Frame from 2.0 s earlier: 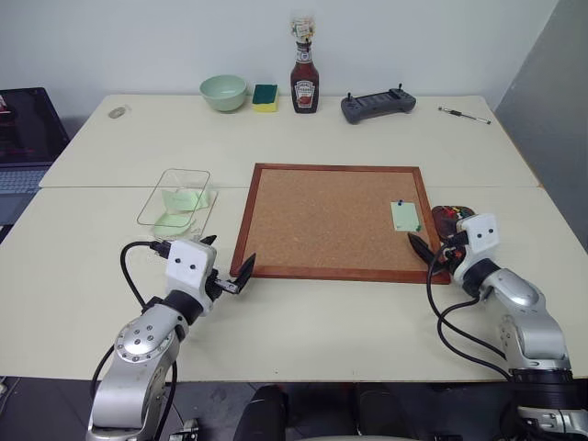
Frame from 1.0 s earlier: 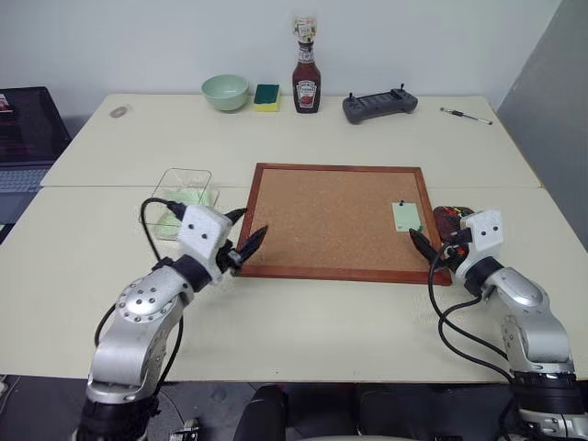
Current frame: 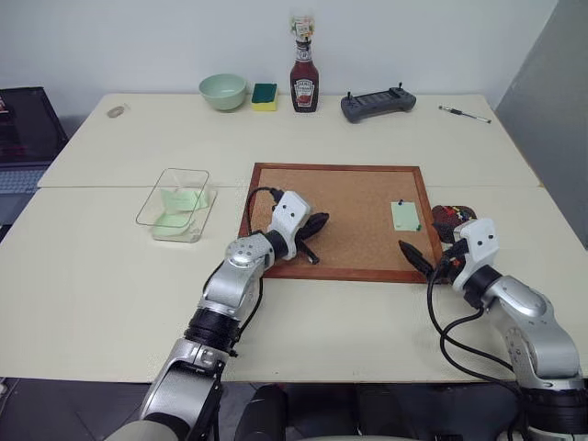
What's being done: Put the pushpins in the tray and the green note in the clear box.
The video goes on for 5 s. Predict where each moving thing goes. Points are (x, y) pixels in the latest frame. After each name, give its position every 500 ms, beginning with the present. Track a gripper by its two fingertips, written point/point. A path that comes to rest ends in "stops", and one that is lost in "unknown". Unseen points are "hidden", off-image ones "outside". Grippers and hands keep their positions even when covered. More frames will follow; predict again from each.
left gripper: (327, 213)/(329, 216) (331, 221)/(333, 223) (332, 221)/(334, 223) (332, 221)/(334, 223) (332, 221)/(334, 223) (333, 222)/(335, 223) stops
right gripper: (399, 241)/(434, 223) (394, 200)/(428, 188) (386, 198)/(410, 190) (393, 197)/(404, 194) (398, 193)/(402, 191) (410, 189)/(413, 187) (458, 209)/(462, 208) (458, 216)/(461, 214) (458, 220)/(480, 207) (436, 228)/(454, 216) (429, 229)/(439, 221)

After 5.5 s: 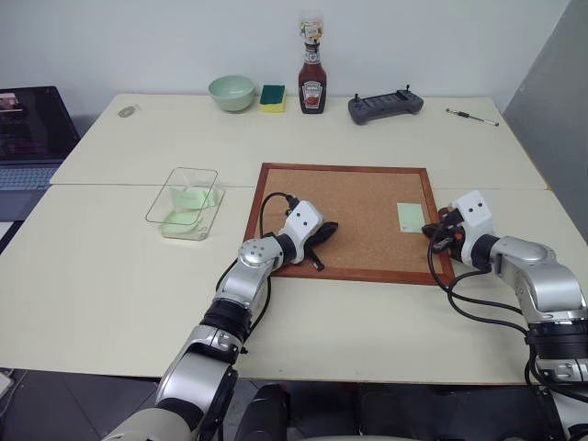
green paper note: (412, 218) (412, 218) (412, 218) (412, 218) (412, 218) (412, 218) (412, 218) (412, 214) (408, 205) (394, 207) (381, 210)
left gripper: (337, 222)/(339, 224) (337, 222)/(339, 224) (337, 222)/(339, 224) (338, 221)/(340, 223) (338, 221)/(340, 223) (338, 221)/(340, 223) (336, 221)/(338, 223) (337, 221)/(338, 223) (338, 221)/(341, 225) (339, 222)/(346, 238) (342, 209)/(356, 240)
right gripper: (422, 230)/(425, 226) (432, 219)/(435, 216) (456, 216)/(461, 211) (459, 233)/(478, 213) (438, 232)/(461, 211) (401, 230)/(423, 215) (398, 225)/(410, 217) (399, 219)/(402, 217) (399, 200)/(401, 197) (390, 200)/(392, 198) (379, 203)/(381, 200)

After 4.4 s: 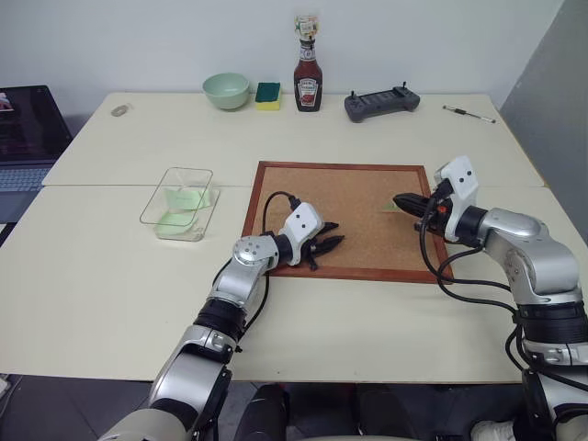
green paper note: (397, 206) (384, 210) (370, 209) (362, 213) (356, 216) (359, 220) (364, 219) (365, 218) (359, 210) (356, 207) (343, 198)
left gripper: (339, 224)/(345, 236) (340, 212)/(354, 242) (349, 199)/(363, 232) (357, 200)/(371, 227) (365, 205)/(378, 223) (372, 215)/(377, 221) (374, 218)/(377, 220) (374, 218)/(376, 220) (367, 211)/(368, 213) (364, 208)/(365, 210) (349, 199)/(351, 200)
right gripper: (392, 199)/(394, 197) (381, 203)/(383, 200) (370, 202)/(372, 200) (364, 204)/(366, 202) (359, 206)/(361, 203) (358, 207)/(360, 205) (361, 203)/(364, 199) (368, 193)/(371, 189) (427, 223)/(435, 206) (449, 232)/(462, 210) (427, 225)/(443, 200)

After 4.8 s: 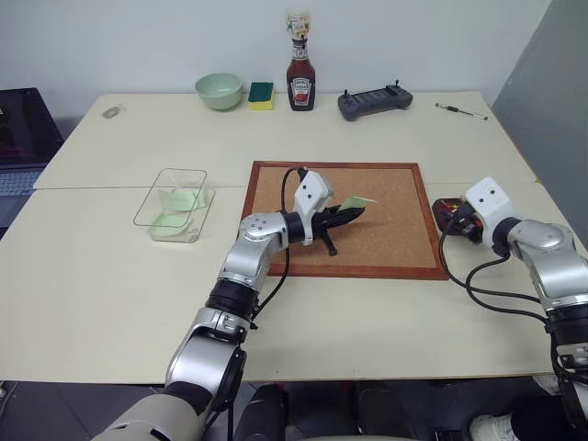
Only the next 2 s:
green paper note: (356, 206) (325, 185) (275, 185) (212, 199) (175, 209)
left gripper: (363, 207)/(365, 209) (329, 186)/(331, 188) (273, 180)/(276, 181) (203, 183)/(206, 183) (151, 186)/(168, 184)
right gripper: (445, 229)/(460, 207) (401, 219)/(418, 190) (355, 219)/(371, 187) (307, 226)/(319, 191) (277, 231)/(288, 194)

